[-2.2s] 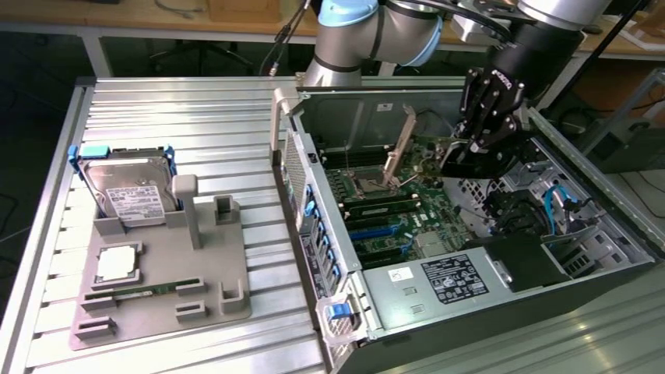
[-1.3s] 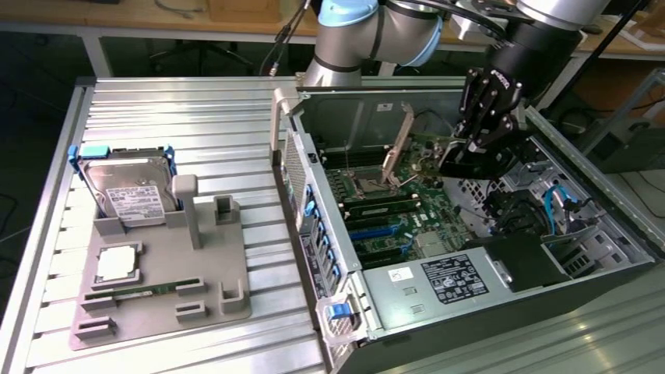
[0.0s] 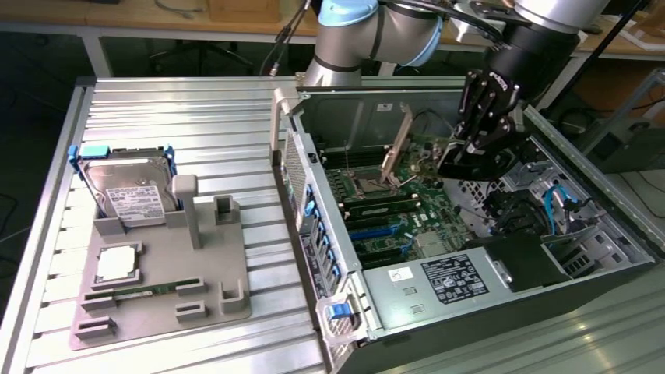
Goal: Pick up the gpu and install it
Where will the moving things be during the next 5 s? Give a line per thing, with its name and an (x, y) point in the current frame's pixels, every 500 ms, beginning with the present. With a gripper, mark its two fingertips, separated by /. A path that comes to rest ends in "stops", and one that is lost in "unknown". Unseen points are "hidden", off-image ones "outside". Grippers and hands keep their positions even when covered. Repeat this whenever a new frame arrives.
graphics card with metal bracket: (444, 158) (443, 159) (443, 160) (442, 161) (441, 162) (440, 162) (439, 162) (438, 162) (437, 163) (435, 165) (434, 167)
gripper: (458, 152)/(462, 160) (457, 153)/(461, 162) (457, 154)/(461, 162) (456, 155)/(460, 163) (455, 156)/(459, 165) (453, 158)/(458, 167) (451, 157)/(456, 166) (450, 156)/(455, 165) (447, 155)/(452, 164) (446, 157)/(451, 166) (445, 160)/(449, 169)

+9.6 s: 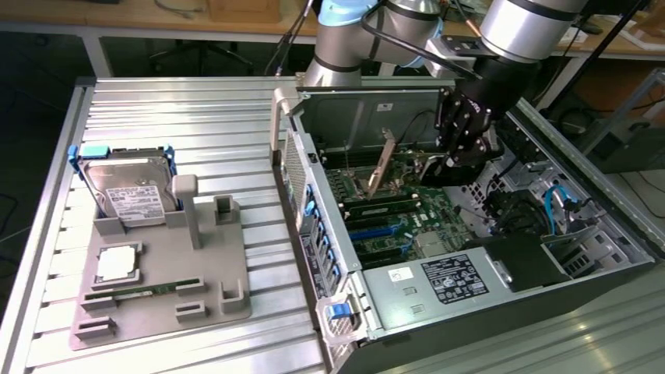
graphics card with metal bracket: (426, 171) (425, 172) (424, 173) (423, 174) (422, 175) (421, 177) (420, 178) (417, 180) (410, 184) (404, 188) (402, 190)
gripper: (437, 163)/(441, 171) (437, 163)/(441, 171) (436, 164)/(441, 173) (435, 165)/(440, 174) (435, 165)/(440, 174) (435, 165)/(440, 174) (434, 167)/(438, 175) (428, 171)/(433, 179) (418, 176)/(423, 185) (415, 180)/(419, 189) (413, 181)/(417, 190)

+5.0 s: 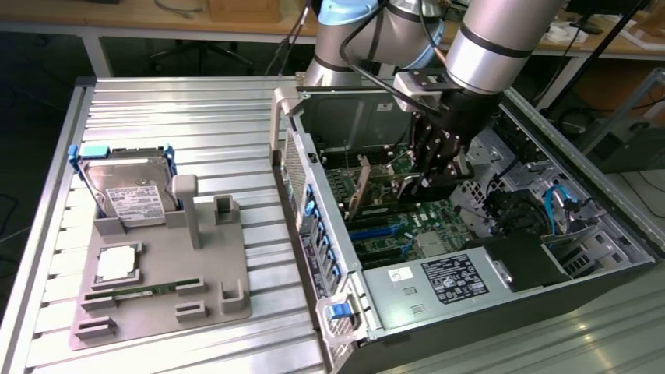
graphics card with metal bracket: (402, 190) (400, 192) (396, 195) (388, 200) (382, 203) (379, 206) (380, 208) (381, 210) stops
gripper: (413, 181)/(417, 190) (412, 182)/(416, 191) (405, 186)/(410, 195) (397, 191)/(401, 200) (390, 195)/(394, 204) (388, 197)/(392, 206) (388, 199)/(392, 208) (389, 202)/(393, 211) (389, 204)/(393, 213) stops

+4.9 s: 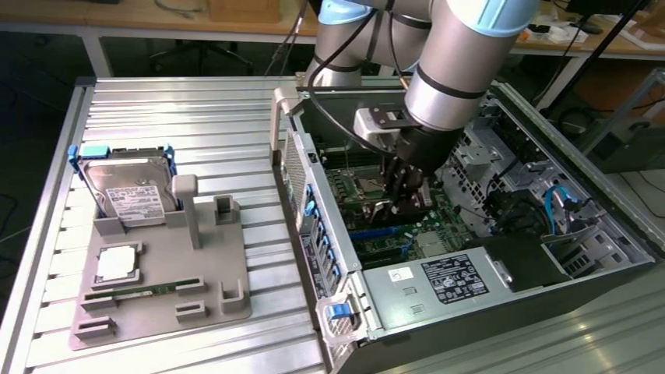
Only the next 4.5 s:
gripper: (385, 206)/(389, 216) (383, 207)/(387, 217) (382, 208)/(385, 217) (381, 209)/(384, 218) (379, 211)/(383, 220) (376, 213)/(380, 222) stops

